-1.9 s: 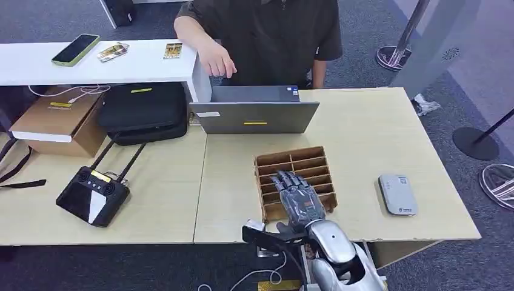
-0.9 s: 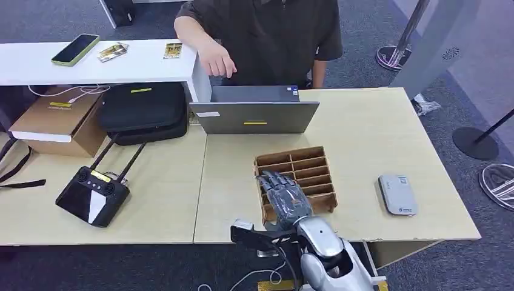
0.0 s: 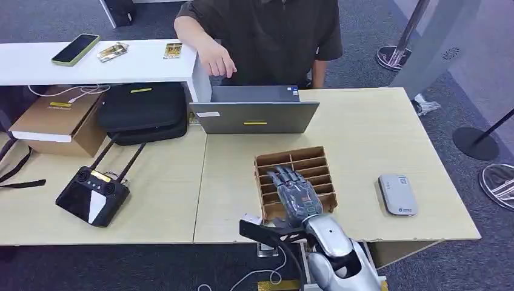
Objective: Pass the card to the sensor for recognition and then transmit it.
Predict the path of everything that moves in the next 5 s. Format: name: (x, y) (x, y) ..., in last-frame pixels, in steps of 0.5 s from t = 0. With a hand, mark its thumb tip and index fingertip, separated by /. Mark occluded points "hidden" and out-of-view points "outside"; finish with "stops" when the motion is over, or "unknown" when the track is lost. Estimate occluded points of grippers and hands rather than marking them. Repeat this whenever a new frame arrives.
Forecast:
robot hand: (275, 220)/(268, 172) (279, 223)/(273, 175) (282, 226)/(277, 178) (280, 227)/(274, 180) (278, 228)/(272, 181) (278, 228)/(271, 181) (278, 207)/(275, 200) (280, 213)/(279, 205) (286, 220)/(284, 207) (286, 234)/(282, 184) (289, 231)/(284, 181)

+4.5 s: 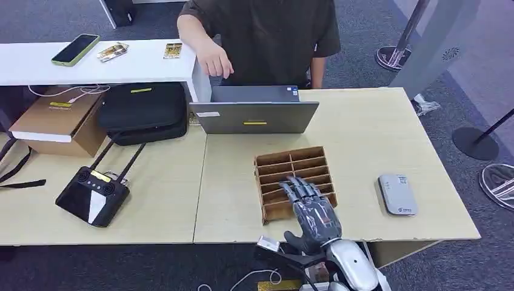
robot hand: (286, 234)/(282, 184) (289, 231)/(284, 181) (296, 236)/(290, 187) (301, 241)/(294, 193) (302, 244)/(296, 196) (300, 242)/(295, 195) (293, 237)/(286, 189) (285, 231)/(277, 184) (292, 223)/(286, 177) (305, 223)/(303, 177) (316, 228)/(315, 181)

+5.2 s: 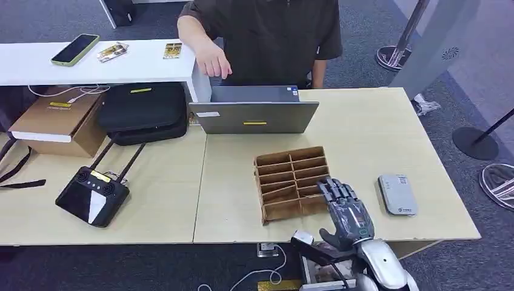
wooden slotted card organizer: (295, 183) (295, 183) (295, 183) (300, 183) (308, 182) (314, 181) (317, 182) (321, 183) stops
robot hand: (321, 231)/(319, 183) (310, 223)/(302, 178) (299, 216)/(285, 172) (306, 214)/(290, 173) (317, 214)/(300, 175) (327, 213)/(310, 175) (333, 212)/(317, 172) (339, 210)/(324, 168) (345, 211)/(332, 169) (352, 218)/(339, 175) (358, 224)/(347, 182)

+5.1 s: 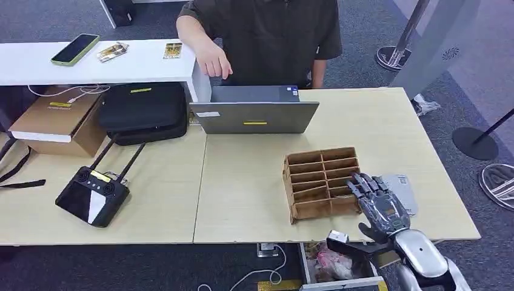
robot hand: (360, 225)/(349, 183) (350, 222)/(339, 180) (333, 215)/(320, 173) (339, 215)/(327, 174) (353, 214)/(340, 173) (351, 213)/(337, 172) (345, 211)/(330, 169) (346, 209)/(333, 167) (351, 209)/(338, 167) (351, 203)/(342, 175) (348, 198)/(344, 187)

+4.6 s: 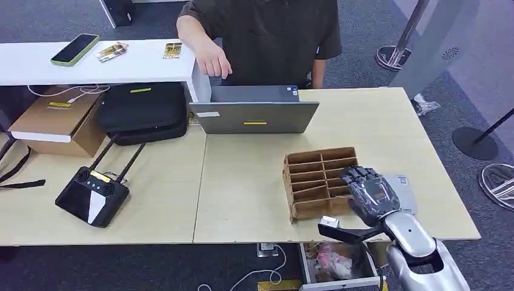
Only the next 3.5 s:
small card: (345, 195) (344, 195) (349, 187) (363, 176) (369, 153) (339, 116) (283, 78) (222, 44)
robot hand: (350, 201)/(343, 177) (348, 197)/(345, 190) (352, 191)/(350, 182) (364, 180)/(363, 171) (370, 158)/(370, 150) (339, 120)/(341, 112) (308, 107)/(312, 85) (291, 114)/(297, 71)
human hand: (231, 72)/(225, 79) (231, 72)/(224, 79) (230, 75)/(223, 80) (244, 66)/(238, 72) (263, 57)/(258, 65) (286, 68)/(279, 79) (269, 59)/(261, 72) (223, 32)/(214, 43)

